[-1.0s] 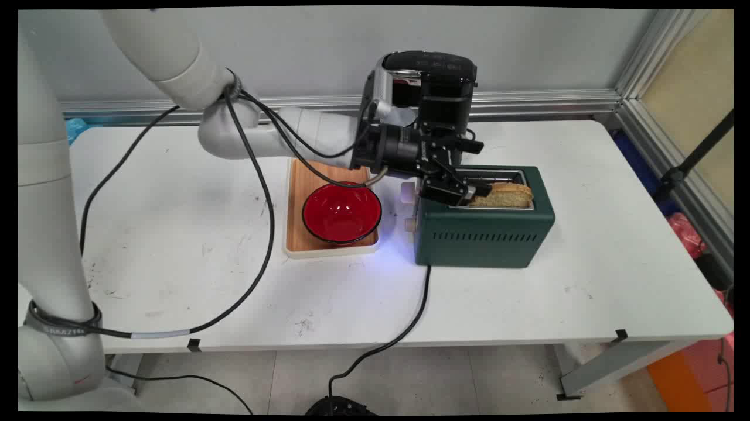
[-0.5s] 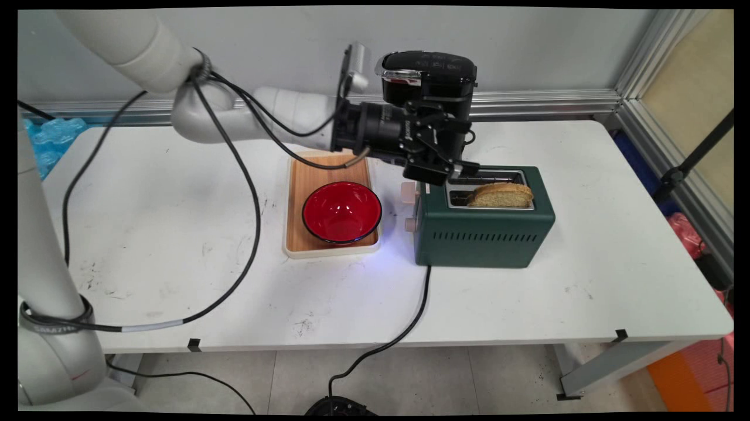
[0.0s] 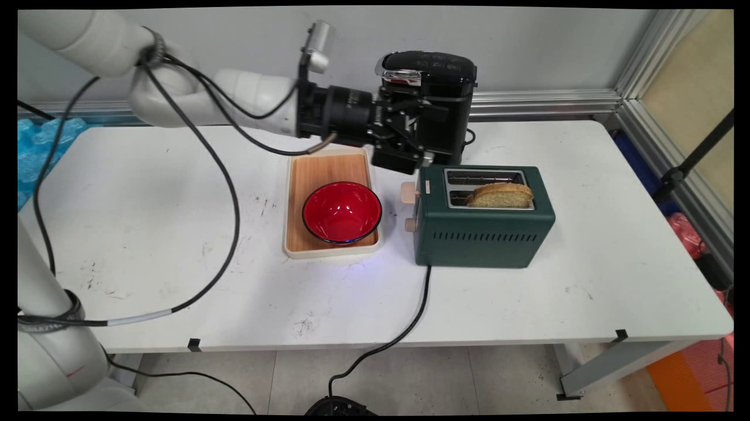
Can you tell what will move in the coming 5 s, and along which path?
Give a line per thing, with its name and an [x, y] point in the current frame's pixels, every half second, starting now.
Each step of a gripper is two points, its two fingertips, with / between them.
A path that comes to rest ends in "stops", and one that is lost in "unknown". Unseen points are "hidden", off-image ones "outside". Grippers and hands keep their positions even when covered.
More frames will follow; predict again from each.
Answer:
black robot gripper: [445, 158]/[448, 113] [396, 160]/[398, 117] [357, 160]/[362, 122] [349, 153]/[350, 142] [349, 162]/[351, 156] [364, 171]/[366, 165] [383, 180]/[386, 174] [396, 181]/[397, 177] [407, 185]/[408, 180] [408, 191]/[409, 187] [410, 198]/[411, 193]

